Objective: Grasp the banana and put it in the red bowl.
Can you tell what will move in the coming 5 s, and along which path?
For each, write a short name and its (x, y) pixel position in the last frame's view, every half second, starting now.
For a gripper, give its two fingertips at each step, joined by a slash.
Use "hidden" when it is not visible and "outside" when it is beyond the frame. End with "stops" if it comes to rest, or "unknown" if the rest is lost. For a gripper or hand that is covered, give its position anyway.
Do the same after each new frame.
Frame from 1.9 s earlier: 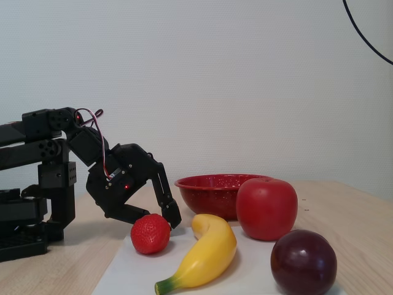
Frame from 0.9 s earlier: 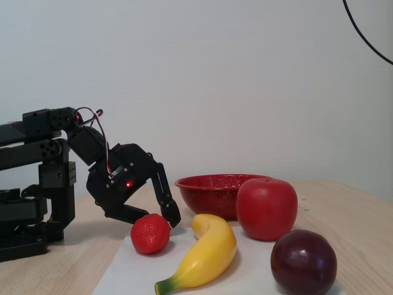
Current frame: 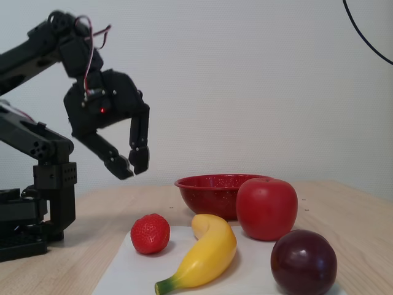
yellow banana: (206, 254) (206, 254) (206, 254) (206, 254) (206, 254) (206, 254) (206, 254) (206, 254) (206, 239) (206, 219) (211, 176)
black robot gripper: (128, 178)/(138, 173) (148, 172)/(164, 169) (159, 182)/(202, 177) (166, 209)/(245, 198) (177, 227)/(260, 214) (177, 246)/(261, 237) (179, 258)/(262, 249) (180, 259)/(257, 252) (185, 244)/(252, 239) (190, 224)/(247, 222) (195, 183)/(249, 181)

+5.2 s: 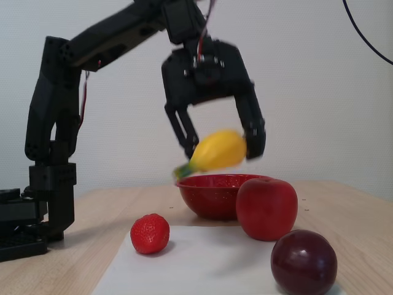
yellow banana: (215, 152) (227, 128) (198, 143) (204, 156) (211, 170) (214, 177) stops
black robot gripper: (198, 161)/(252, 159) (215, 146)/(247, 131) (189, 155)/(216, 140) (196, 157)/(219, 143) (202, 158)/(223, 146) (205, 149)/(220, 141) (192, 134)/(201, 129) (174, 147)/(183, 141) (177, 181)/(187, 174) (189, 207)/(196, 201) (169, 232)/(178, 228)

